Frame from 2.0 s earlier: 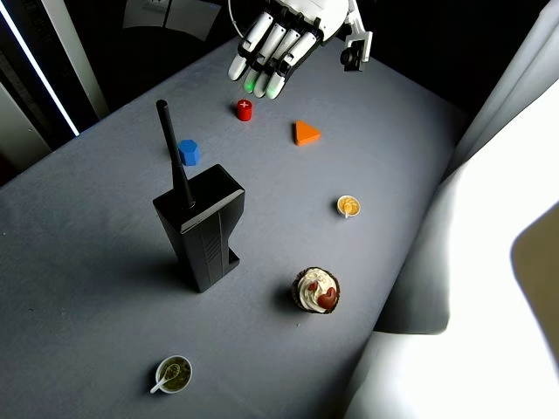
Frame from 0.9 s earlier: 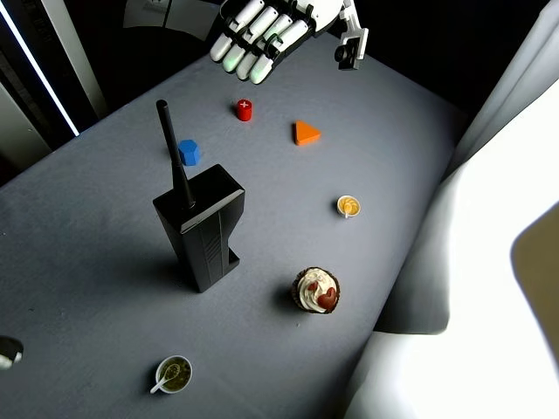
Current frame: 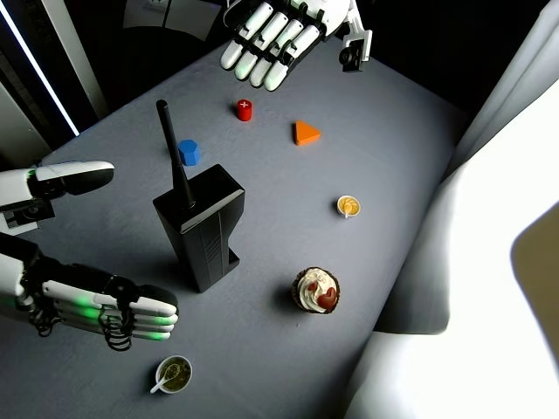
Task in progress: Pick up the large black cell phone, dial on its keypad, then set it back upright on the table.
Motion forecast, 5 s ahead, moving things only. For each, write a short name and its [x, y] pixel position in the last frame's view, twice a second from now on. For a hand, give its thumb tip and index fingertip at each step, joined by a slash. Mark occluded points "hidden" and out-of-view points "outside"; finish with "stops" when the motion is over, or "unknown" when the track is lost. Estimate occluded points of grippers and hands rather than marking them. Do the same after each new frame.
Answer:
large black cell phone: [201, 223] [201, 223] [201, 223] [201, 223] [201, 223] [202, 221] [204, 211] [202, 187] [190, 155] [181, 124] [181, 113]
left robot hand: [113, 171]/[176, 306] [129, 182]/[190, 306] [155, 192]/[220, 313] [169, 172]/[242, 286] [183, 179]/[253, 272] [192, 185]/[257, 240] [199, 174]/[248, 209] [189, 148]/[250, 182] [165, 112]/[245, 142] [153, 83]/[242, 102] [153, 73]/[243, 90]
right robot hand: [245, 42]/[224, 67] [249, 44]/[229, 68] [247, 41]/[227, 65] [245, 39]/[225, 63] [245, 39]/[225, 62] [245, 39]/[225, 62] [244, 37]/[223, 59] [247, 40]/[223, 57] [272, 72]/[237, 76] [270, 94]/[232, 112] [273, 111]/[238, 134]

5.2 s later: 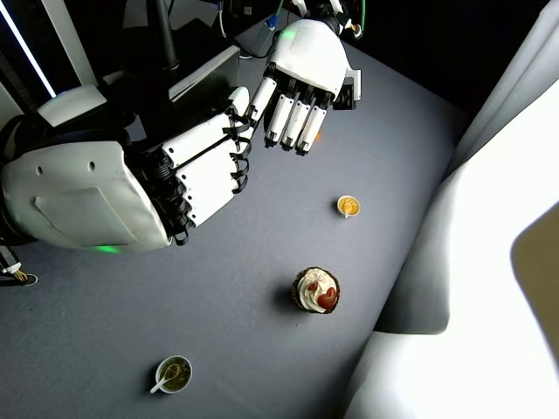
large black cell phone: [182, 111] [180, 109] [177, 117] [173, 134] [171, 149] [176, 155] [182, 166] [181, 184] [175, 184] [171, 189] [170, 201]
left robot hand: [154, 72]/[244, 88] [150, 70]/[240, 87] [146, 78]/[238, 96] [142, 93]/[233, 111] [139, 106]/[230, 126] [143, 111]/[235, 133] [153, 121]/[239, 143] [158, 144]/[236, 163] [151, 146]/[228, 163] [146, 151]/[223, 167] [145, 163]/[223, 179]
right robot hand: [274, 117]/[242, 141] [264, 110]/[226, 124] [277, 107]/[241, 129] [278, 114]/[241, 143] [259, 126]/[220, 150] [248, 116]/[208, 129] [246, 84]/[201, 89] [239, 65]/[197, 79] [274, 44]/[268, 123] [294, 35]/[309, 150] [293, 43]/[307, 152]

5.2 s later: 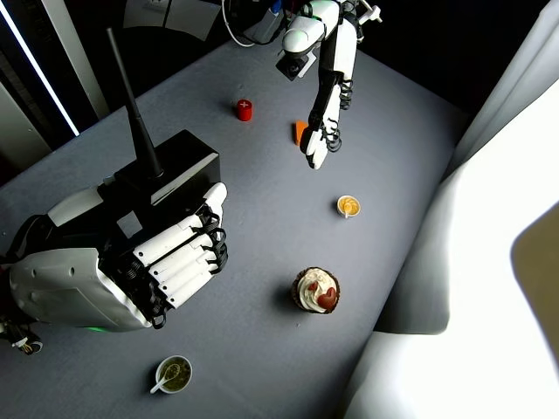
large black cell phone: [169, 206] [163, 219] [157, 227] [152, 230] [150, 233] [148, 235] [148, 235] [149, 235] [151, 234] stops
left robot hand: [144, 168]/[223, 184] [136, 180]/[215, 199] [129, 188]/[208, 208] [124, 192]/[203, 211] [121, 196]/[198, 216] [120, 198]/[196, 219] [121, 198]/[197, 218] [118, 198]/[197, 218] [96, 209]/[185, 235] [69, 223]/[169, 257] [42, 237]/[153, 279]
right robot hand: [293, 46]/[307, 153] [294, 48]/[307, 153] [295, 49]/[306, 153] [293, 50]/[304, 153] [291, 54]/[302, 155] [290, 57]/[300, 156] [286, 59]/[296, 156] [283, 61]/[292, 156] [281, 61]/[289, 156] [278, 61]/[285, 156] [275, 61]/[281, 155]

